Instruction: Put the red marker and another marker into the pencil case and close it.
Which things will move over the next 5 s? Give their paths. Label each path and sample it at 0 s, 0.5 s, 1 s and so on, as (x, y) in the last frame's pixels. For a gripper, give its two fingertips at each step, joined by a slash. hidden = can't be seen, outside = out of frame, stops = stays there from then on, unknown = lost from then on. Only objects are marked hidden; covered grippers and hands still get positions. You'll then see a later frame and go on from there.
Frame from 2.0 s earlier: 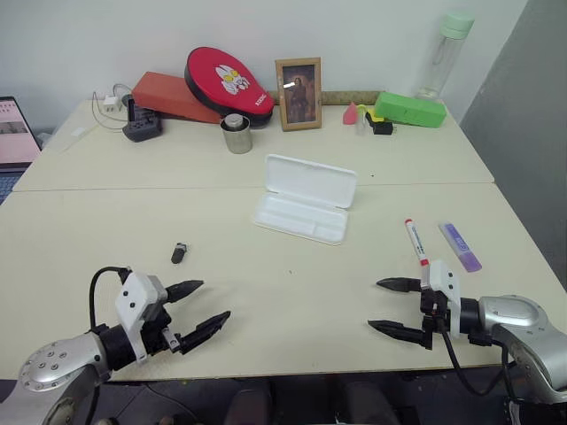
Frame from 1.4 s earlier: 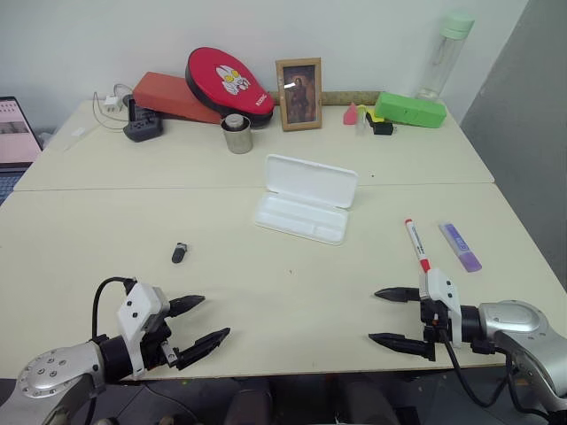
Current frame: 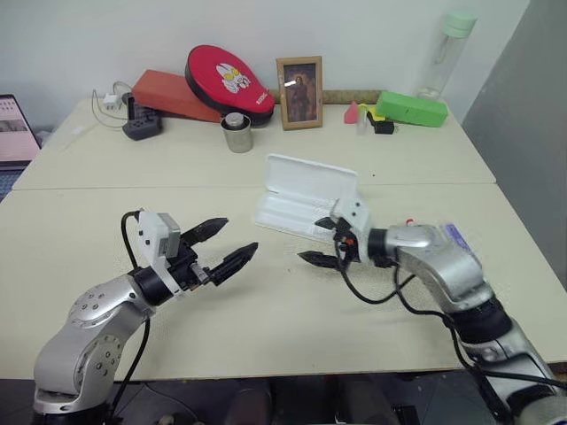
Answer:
white pencil case: (306, 200) (305, 201) (304, 202) (296, 214) (286, 230) stops
left gripper: (229, 219)/(258, 243) (235, 216)/(264, 241) (241, 214)/(271, 238) (239, 222)/(269, 248) (237, 233)/(265, 262) (241, 230)/(269, 260) (246, 228)/(274, 258) (315, 221)/(336, 259) (346, 219)/(365, 259) (345, 210)/(366, 250) (346, 207)/(368, 247)
right gripper: (315, 223)/(298, 254) (317, 230)/(306, 250) (319, 236)/(314, 246) (319, 249)/(316, 256) (317, 261)/(317, 270) (315, 251)/(316, 274) (312, 242)/(315, 278) (414, 213)/(391, 236) (454, 214)/(423, 231) (431, 236)/(400, 248) (418, 239)/(410, 243)

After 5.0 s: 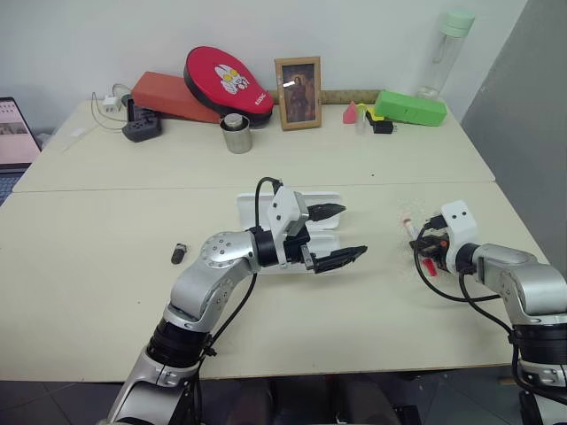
red and white marker: (421, 248) (369, 234) (336, 238) (304, 242) (291, 245) stops
purple highlighter: hidden hidden hidden (460, 246) (460, 246) (460, 246) (460, 246) (462, 248) (414, 227) (297, 248) (261, 254)
left gripper: (346, 207)/(368, 247) (302, 219)/(324, 254) (270, 223)/(296, 256) (237, 227)/(267, 257) (261, 223)/(290, 256) (347, 217)/(367, 258) (372, 207)/(390, 250) (374, 205)/(393, 248) (348, 209)/(367, 251) (236, 242)/(263, 272) (193, 247)/(227, 274)
right gripper: (418, 239)/(410, 243) (366, 228)/(362, 236) (330, 227)/(329, 243) (294, 226)/(295, 250) (329, 221)/(321, 248) (452, 216)/(421, 235) (473, 243)/(441, 254) (464, 246)/(449, 252) (421, 226)/(408, 237) (302, 242)/(299, 259) (266, 247)/(265, 264)

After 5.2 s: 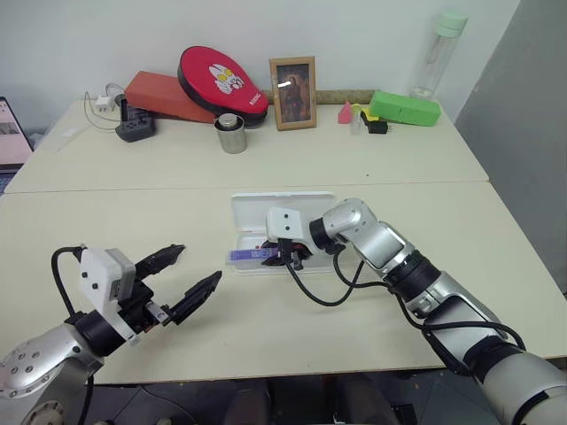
purple highlighter: (257, 254) (267, 255) (269, 262) stops
small black USB drive: (178, 253) (178, 253) (178, 253) (178, 253) (179, 252) (180, 250) (181, 248) (256, 247) (315, 254) stops
left gripper: (185, 246)/(221, 272) (195, 237)/(231, 263) (197, 237)/(232, 262) (176, 245)/(211, 256) (164, 250)/(194, 251) (174, 247)/(192, 250) (184, 245)/(190, 250) (259, 245)/(261, 251) (316, 252)/(319, 259) (317, 243)/(323, 264) (307, 222)/(315, 251)
right gripper: (261, 246)/(261, 264) (268, 246)/(268, 264) (266, 233)/(266, 269) (266, 214)/(263, 257) (271, 201)/(265, 247) (280, 200)/(273, 244) (290, 198)/(282, 241) (337, 213)/(325, 252) (366, 220)/(347, 257) (366, 218)/(347, 254) (366, 213)/(347, 249)

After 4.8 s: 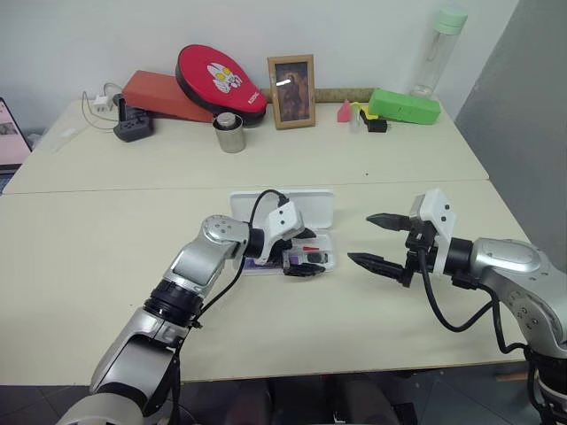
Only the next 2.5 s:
white pencil case: (287, 233) (287, 233) (287, 233) (285, 238) (285, 251) (285, 251)
left gripper: (316, 236)/(325, 268) (292, 202)/(300, 224) (268, 168)/(276, 181) (279, 187)/(282, 190) (293, 230)/(296, 233) (297, 250)/(299, 253)
right gripper: (366, 218)/(346, 254) (366, 205)/(347, 242) (367, 192)/(347, 230) (370, 188)/(350, 226) (377, 185)/(356, 222) (377, 186)/(355, 222)

